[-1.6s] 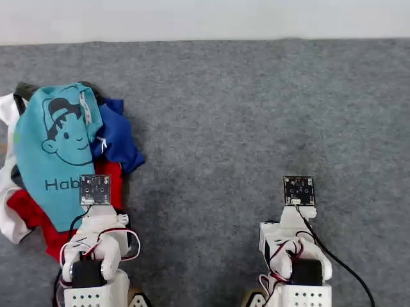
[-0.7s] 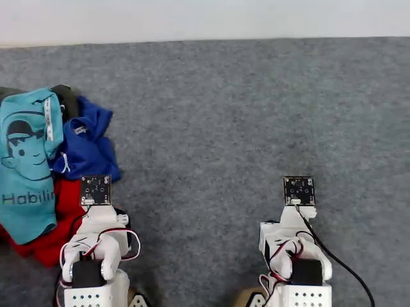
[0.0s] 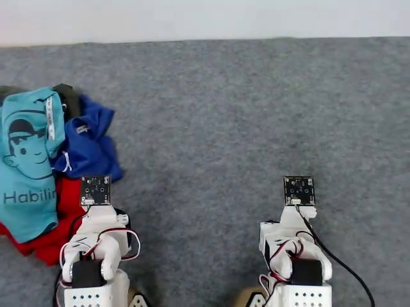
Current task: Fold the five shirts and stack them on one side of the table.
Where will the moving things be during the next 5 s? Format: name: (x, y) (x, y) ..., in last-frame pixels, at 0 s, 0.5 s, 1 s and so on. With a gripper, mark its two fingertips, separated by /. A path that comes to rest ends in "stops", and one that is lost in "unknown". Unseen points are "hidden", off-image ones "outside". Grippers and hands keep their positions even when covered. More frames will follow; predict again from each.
left gripper: (108, 208)/(113, 208) (108, 208)/(113, 208) (108, 208)/(113, 208) (108, 208)/(113, 208) (108, 208)/(113, 208) (108, 208)/(113, 208) (108, 208)/(113, 208) (109, 205)/(114, 205) (112, 200)/(117, 200) (99, 166)/(104, 166) (88, 140)/(96, 140)

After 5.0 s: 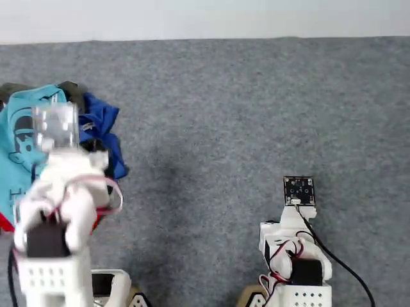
teal printed shirt: (32, 157) (32, 157) (32, 157) (35, 157) (44, 155) (53, 154) (121, 158) (208, 174) stops
left gripper: (88, 140)/(96, 140) (64, 138)/(78, 141) (39, 136)/(61, 142) (30, 132)/(52, 140) (44, 127)/(58, 132) (58, 122)/(64, 124) (129, 122)/(134, 124) (224, 148)/(228, 151) (171, 137)/(186, 141) (118, 127)/(144, 131) (96, 130)/(125, 134)
right gripper: (272, 222)/(277, 222) (272, 222)/(277, 222) (272, 222)/(277, 222) (272, 222)/(277, 222) (272, 222)/(277, 222) (272, 222)/(277, 222) (272, 222)/(277, 222) (272, 222)/(277, 222) (272, 222)/(277, 222) (272, 222)/(277, 222) (279, 209)/(285, 209)

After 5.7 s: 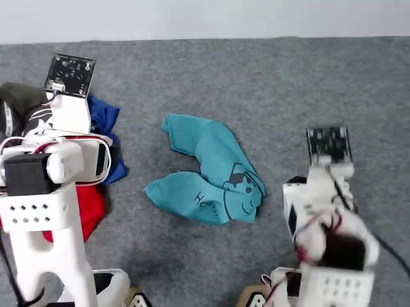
teal printed shirt: (209, 171) (209, 171) (209, 171) (209, 171) (209, 171) (205, 164) (241, 156) (245, 159) (249, 162) (252, 164) (252, 164)
left gripper: (93, 146)/(119, 150) (93, 156)/(113, 160) (71, 167)/(89, 168) (56, 172)/(74, 172) (56, 174)/(74, 174) (58, 177)/(76, 177) (65, 175)/(83, 175) (110, 162)/(127, 165) (155, 149)/(172, 156) (191, 142)/(207, 153) (191, 151)/(207, 160)
right gripper: (297, 178)/(304, 178) (271, 171)/(279, 168) (230, 150)/(244, 143) (202, 140)/(216, 131) (196, 134)/(201, 131) (206, 104)/(211, 101) (272, 96)/(277, 94) (277, 105)/(282, 103) (281, 114)/(286, 112) (285, 122)/(290, 120) (285, 122)/(290, 120)

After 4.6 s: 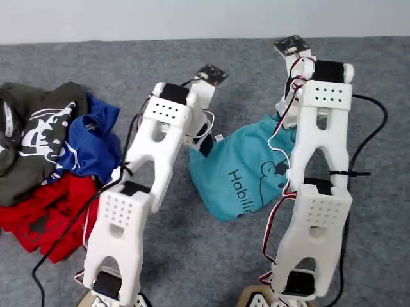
teal printed shirt: (252, 164) (252, 164) (252, 164) (249, 161) (241, 137) (238, 110) (234, 99) (232, 110) (235, 129) (238, 147) (230, 179)
left gripper: (191, 146)/(206, 157) (192, 152)/(207, 161) (197, 156)/(202, 159) (193, 146)/(197, 149) (177, 105)/(182, 107) (156, 59)/(162, 60) (131, 30)/(141, 36) (108, 37)/(120, 47) (85, 58)/(98, 71) (63, 80)/(77, 94) (95, 125)/(104, 133)
right gripper: (285, 122)/(290, 120) (285, 122)/(290, 120) (285, 122)/(290, 120) (285, 122)/(290, 120) (295, 101)/(300, 99) (313, 77)/(319, 75) (328, 58)/(335, 57) (343, 62)/(351, 62) (361, 78)/(371, 80) (379, 93)/(391, 99) (330, 131)/(339, 132)

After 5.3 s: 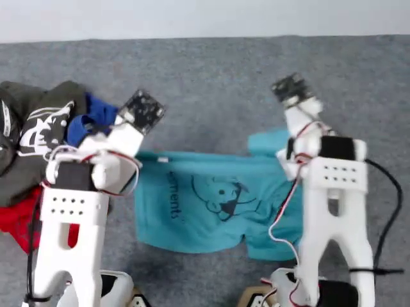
teal printed shirt: (224, 200) (225, 204) (225, 203) (225, 203) (225, 200) (229, 190) (230, 187) (229, 189) (229, 190) (229, 187) (231, 177)
left gripper: (122, 155)/(127, 159) (129, 166)/(134, 169) stops
right gripper: (291, 157)/(297, 154) (277, 158)/(286, 153) (272, 141)/(288, 133) (249, 157)/(260, 153) (247, 136)/(252, 134) (268, 117)/(273, 114) (273, 107)/(282, 103) (264, 110)/(278, 104) (259, 121)/(269, 117) (259, 124)/(265, 121) (277, 100)/(282, 97)

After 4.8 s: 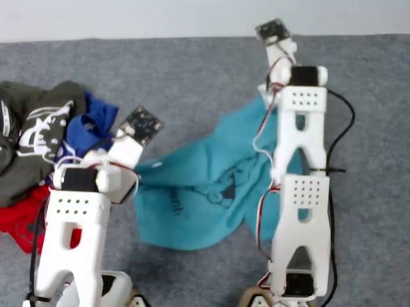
left gripper: (131, 168)/(135, 171) (132, 169)/(136, 172) (134, 170)/(139, 173) (137, 171)/(141, 174) (139, 172)/(143, 175) (139, 172)/(143, 175) (139, 172)/(143, 175) (140, 174)/(144, 177) stops
right gripper: (269, 106)/(274, 103) (288, 91)/(293, 89) (288, 106)/(296, 101) (282, 128)/(295, 120) (277, 146)/(293, 135) (272, 149)/(288, 138) (267, 152)/(284, 140) (267, 152)/(284, 141) (272, 150)/(287, 140) (271, 147)/(286, 137) (271, 150)/(286, 141)

